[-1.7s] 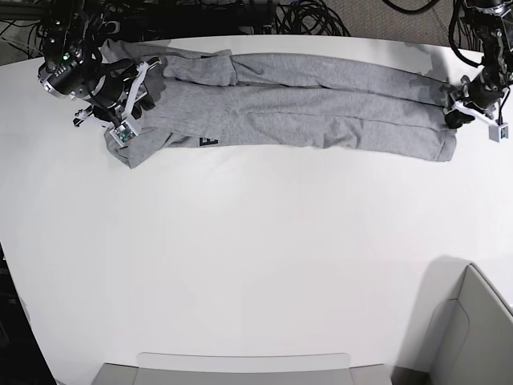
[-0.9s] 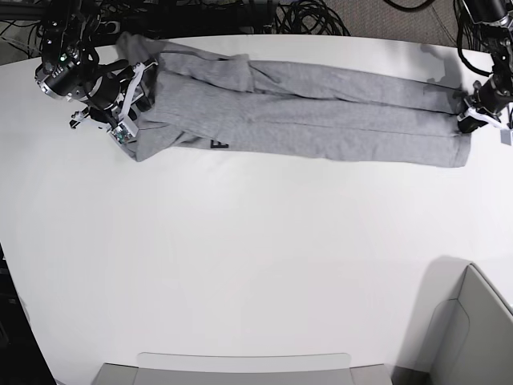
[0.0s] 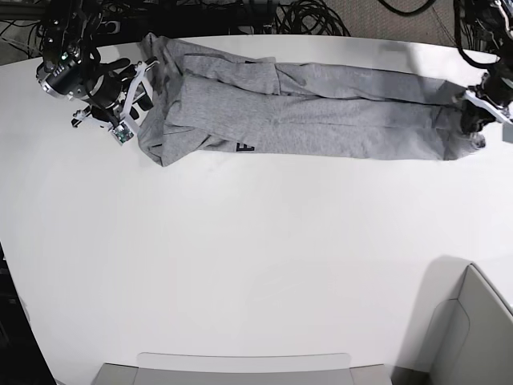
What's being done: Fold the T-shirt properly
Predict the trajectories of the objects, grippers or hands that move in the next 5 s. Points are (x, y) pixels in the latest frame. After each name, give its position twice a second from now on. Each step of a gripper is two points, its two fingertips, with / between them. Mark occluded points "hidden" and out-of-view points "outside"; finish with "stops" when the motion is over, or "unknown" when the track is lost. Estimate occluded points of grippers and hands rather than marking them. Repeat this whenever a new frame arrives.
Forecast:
grey T-shirt with black lettering: (298, 108) (281, 107) (265, 106) (261, 106) (261, 106) (261, 106) (261, 106) (261, 106) (261, 106) (261, 106) (273, 106)
robot's left gripper: (467, 125)/(464, 125) (388, 117)/(385, 115) (343, 106)/(340, 104) (319, 104)/(316, 102) (318, 104)/(310, 98) (332, 112)/(332, 112) (341, 97)/(340, 97) (302, 118)/(302, 118) (287, 116)/(287, 116) (287, 106)/(287, 106) (287, 105)/(287, 105)
robot's right gripper: (146, 107)/(134, 114) (145, 107)/(134, 115) (146, 107)/(134, 115) (146, 107)/(134, 114) (146, 107)/(134, 114) (146, 107)/(134, 114) (123, 127)/(110, 132) (101, 111)/(89, 114) (109, 87)/(98, 90) (158, 99)/(151, 100) (191, 93)/(184, 95)

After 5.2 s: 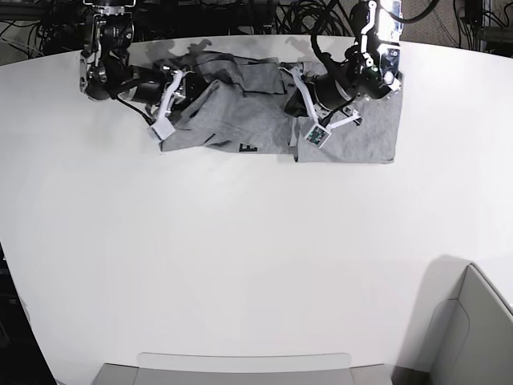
grey T-shirt with black lettering: (279, 107) (248, 127) (250, 127) (251, 127) (253, 127) (256, 127) (259, 124) (261, 122) (261, 122) (262, 124) (263, 132)
robot's left gripper: (287, 105)/(287, 104) (300, 100)/(299, 100) (358, 104)/(358, 104) (423, 106)/(422, 106) (431, 108)/(431, 108) (436, 106)/(435, 106) (434, 105)/(434, 105) (380, 124)/(380, 124) (305, 89)/(304, 89) (295, 74)/(295, 74) (366, 134)/(366, 134)
robot's right gripper: (211, 96)/(203, 100) (161, 126)/(159, 127) (104, 140)/(101, 141) (198, 151)/(196, 153) (278, 135)/(277, 137) (292, 125)/(291, 128) (323, 116)/(315, 136) (225, 137)/(210, 152) (186, 141)/(170, 151) (183, 148)/(167, 159) (175, 155)/(160, 166)

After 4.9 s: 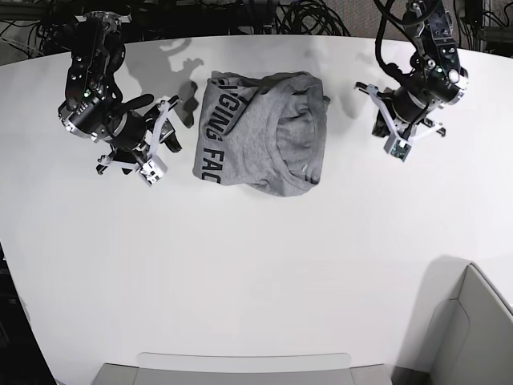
grey T-shirt with black lettering: (263, 132) (263, 132) (273, 125) (280, 127) (281, 132) (280, 136) (355, 168) (415, 183) (422, 180) stops
robot's left gripper: (372, 123)/(372, 122) (305, 100)/(304, 100) (281, 90)/(281, 90) (332, 163)/(332, 163) (304, 148)/(304, 147) (268, 98)/(267, 98) (347, 136)/(347, 136) (422, 164)/(422, 164) (447, 193)/(446, 193) (439, 66)/(438, 66) outside
robot's right gripper: (173, 147)/(157, 159) (179, 178)/(179, 179) (217, 151)/(217, 152) (236, 102)/(236, 102) (153, 162)/(153, 163) (127, 161)/(127, 161) (130, 151)/(129, 151) (127, 154)/(126, 154) (136, 139)/(136, 139) (102, 49)/(102, 49) outside

